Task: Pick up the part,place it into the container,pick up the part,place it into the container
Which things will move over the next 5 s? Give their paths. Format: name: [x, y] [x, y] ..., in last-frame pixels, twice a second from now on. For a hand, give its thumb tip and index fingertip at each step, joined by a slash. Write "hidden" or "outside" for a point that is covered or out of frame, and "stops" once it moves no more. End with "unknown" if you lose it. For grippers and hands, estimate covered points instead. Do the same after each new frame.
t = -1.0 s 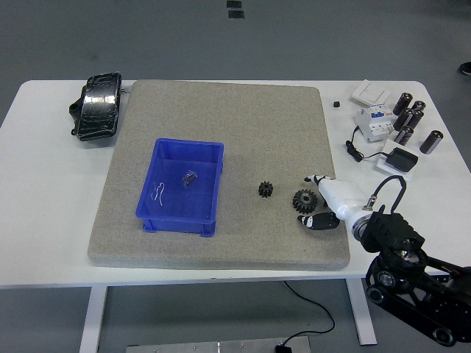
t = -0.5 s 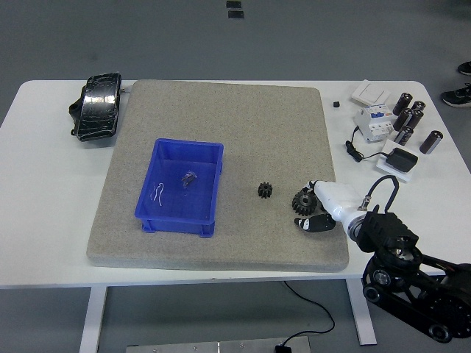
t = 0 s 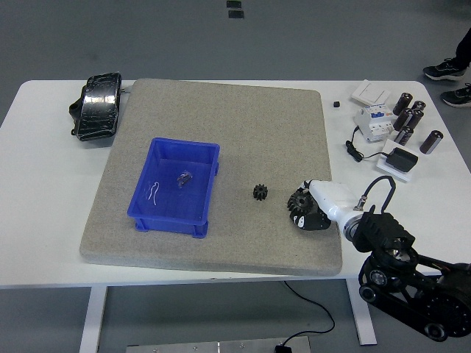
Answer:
large black gear: [300, 203] [288, 181] [225, 161] [179, 173] [161, 180] [159, 184] stops
small black gear: [260, 192] [260, 192] [260, 192] hidden hidden [260, 192] [260, 192] [260, 192] [260, 192] [261, 192] [256, 183]
white and black robot hand: [292, 214]/[299, 191] [279, 194]/[288, 168] [216, 176]/[220, 147] [176, 193]/[174, 156] [176, 192]/[170, 149] [206, 183]/[204, 150] [240, 195]/[239, 173] [253, 200]/[253, 179] [257, 203]/[256, 183] [258, 201]/[256, 184] [254, 192]/[250, 175]

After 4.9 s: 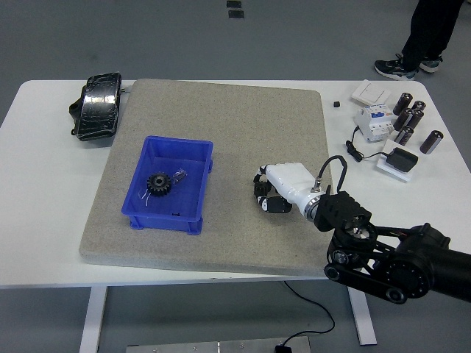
small black gear: [261, 189] [235, 159] [203, 170] [181, 184] [194, 182] stops
white and black robot hand: [259, 198]/[255, 181] [233, 169]/[229, 149] [203, 180]/[196, 160] [181, 194]/[171, 174] [178, 196]/[169, 163] [220, 148]/[219, 120] [289, 120]/[292, 100] [358, 128]/[365, 115] [376, 118]/[379, 110] [381, 114]/[384, 108] [389, 106]/[393, 100]

